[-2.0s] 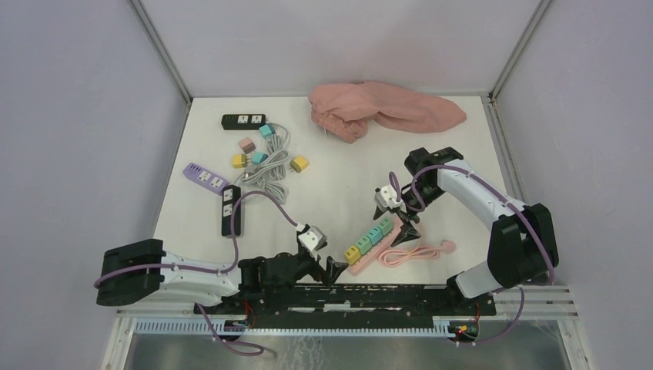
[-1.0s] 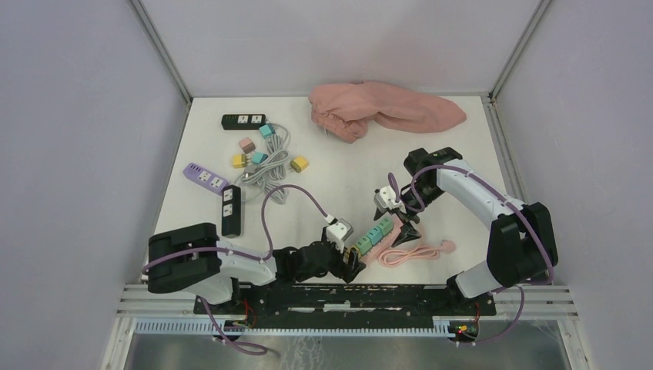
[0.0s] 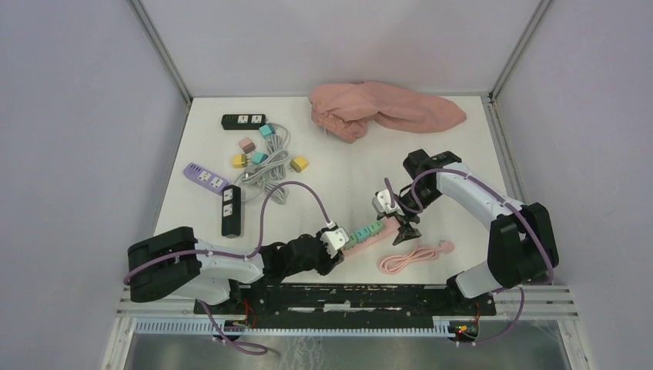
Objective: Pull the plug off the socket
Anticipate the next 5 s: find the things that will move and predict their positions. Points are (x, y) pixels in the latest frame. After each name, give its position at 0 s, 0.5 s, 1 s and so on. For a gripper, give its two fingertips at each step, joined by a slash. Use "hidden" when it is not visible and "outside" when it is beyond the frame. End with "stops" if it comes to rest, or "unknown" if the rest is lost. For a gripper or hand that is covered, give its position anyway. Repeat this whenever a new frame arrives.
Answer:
robot's left gripper: (336, 246)/(343, 258) (341, 245)/(348, 258) (341, 245)/(348, 258) (334, 236)/(348, 260) (345, 230)/(358, 250) (354, 233)/(359, 241) stops
robot's right gripper: (393, 244)/(378, 220) (385, 238)/(375, 218) (380, 230)/(376, 222) stops

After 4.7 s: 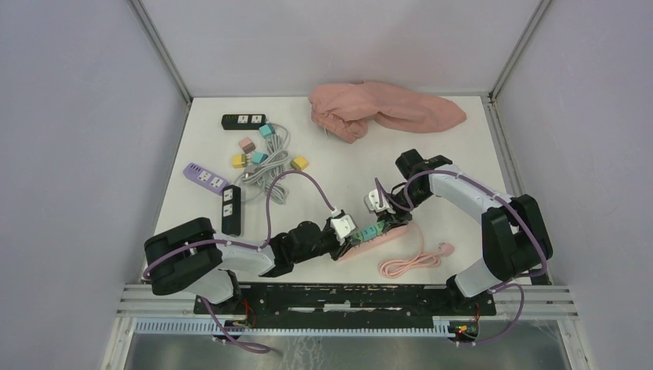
green cube plug: (382, 227) (382, 228) (383, 226) (383, 225) (385, 224) (385, 217) (376, 208) (373, 204) (372, 200) hidden hidden
robot's left gripper: (356, 232)/(360, 240) (356, 232)/(360, 239) (355, 232)/(359, 239) (356, 232)/(359, 239) (354, 233)/(358, 240) (345, 226)/(359, 247) (339, 207)/(357, 229) (343, 199)/(366, 209) (349, 199)/(376, 208) (357, 199)/(372, 204) (358, 201)/(371, 207)
robot's right gripper: (382, 231)/(378, 223) (385, 230)/(381, 222) (382, 230)/(378, 222) (384, 231)/(380, 223) (386, 226)/(383, 218) (385, 221)/(382, 213) (378, 208)/(377, 202) (368, 192)/(369, 189) stops

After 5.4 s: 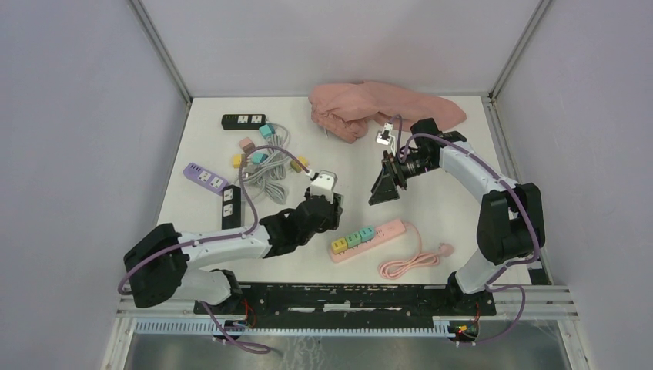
robot's left gripper: (328, 205)/(341, 208) (304, 203)/(316, 203) (296, 208)/(309, 206) (291, 203)/(304, 200) (287, 202)/(310, 197) (302, 196)/(324, 193) (316, 196)/(331, 204) (319, 204)/(330, 217) (322, 211)/(332, 224) (325, 221)/(333, 237) (341, 237)/(350, 257)
robot's right gripper: (369, 201)/(372, 191) (371, 201)/(374, 190) (371, 200)/(374, 190) (371, 200)/(374, 190) (371, 200)/(375, 190) (373, 200)/(376, 187) (377, 205)/(376, 186) (388, 229)/(376, 202) (386, 239)/(380, 210) (377, 251)/(367, 222) (370, 244)/(363, 226)

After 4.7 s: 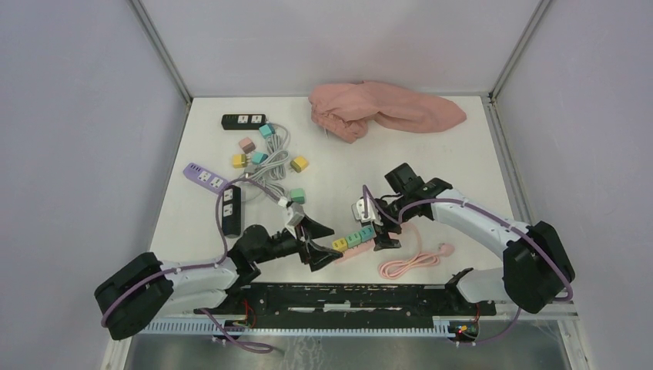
pink power strip: (368, 240) (369, 240) (369, 241) (371, 242) (375, 241) (378, 240) stops
teal cube plug: (367, 234) (368, 233) (368, 233) (369, 234) (372, 234) (374, 233) (378, 233) (379, 232) stops
green cube plug: (353, 239) (356, 238) (356, 238) (358, 239) (360, 238) (363, 238) stops
yellow cube plug: (339, 245) (341, 244) hidden hidden hidden hidden hidden hidden hidden hidden (353, 244)
robot's left gripper: (334, 231)/(342, 252) (347, 234)/(356, 250) (350, 237)/(354, 244) (351, 237)/(355, 244) (354, 236)/(358, 243) (358, 236)/(361, 243) stops
robot's right gripper: (374, 249)/(365, 222) (367, 238)/(364, 229) (367, 238)/(364, 230) (369, 239)/(366, 231) (372, 236)/(369, 228) (375, 239)/(371, 231) (379, 236)/(376, 228) (377, 237)/(374, 229) (382, 239)/(378, 232) stops

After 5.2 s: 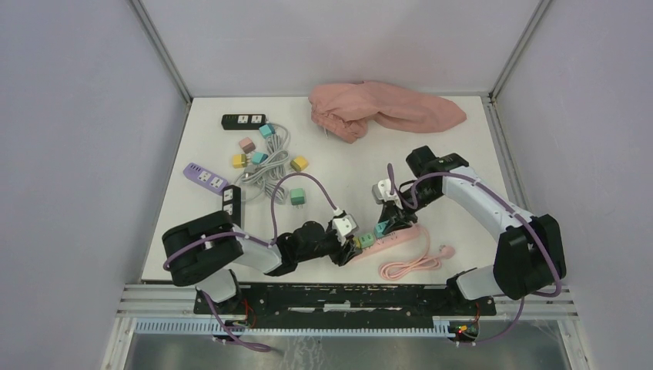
teal cube plug: (383, 228) (381, 223) (376, 216) (372, 210) (369, 205) (369, 203) hidden hidden hidden hidden hidden
robot's left gripper: (354, 236)/(362, 250) (343, 222)/(358, 245) (332, 215)/(349, 237) (335, 215)/(353, 233) (337, 214)/(357, 230) (342, 207)/(365, 219) (359, 199)/(377, 205) (353, 203)/(366, 207) (302, 190)/(314, 191) (287, 182)/(298, 180) (285, 180)/(300, 175)
robot's right gripper: (382, 232)/(379, 224) (382, 225)/(379, 218) (377, 216)/(375, 209) (372, 203)/(372, 199) (370, 200)/(370, 197) (367, 197)/(369, 196) (367, 197)/(369, 196) (367, 199)/(373, 195) (371, 201)/(378, 193) stops

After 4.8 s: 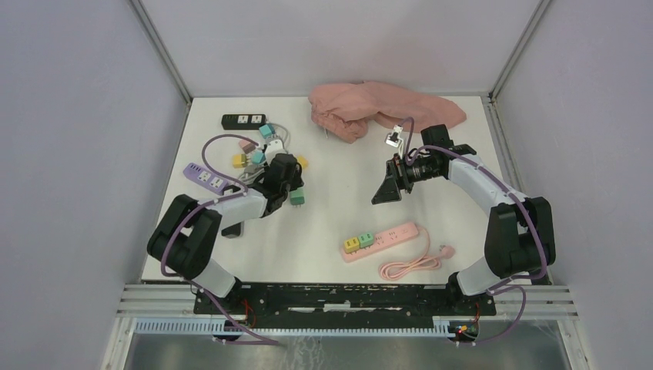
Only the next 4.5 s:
robot's left gripper: (287, 178)/(298, 174) (286, 177)/(306, 171) (300, 181)/(318, 180) (321, 199)/(332, 209) (336, 221)/(344, 240) (334, 223)/(344, 242) (332, 221)/(342, 242) (331, 228)/(341, 252) (342, 234)/(350, 254) (354, 238)/(357, 245)
robot's right gripper: (372, 201)/(379, 192) (374, 202)/(380, 192) (385, 217)/(380, 196) (386, 215)/(387, 192) (388, 226)/(385, 198) (387, 249)/(378, 221) (382, 249)/(372, 222) (371, 252)/(363, 232) (367, 245)/(364, 236) (367, 244)/(364, 235)

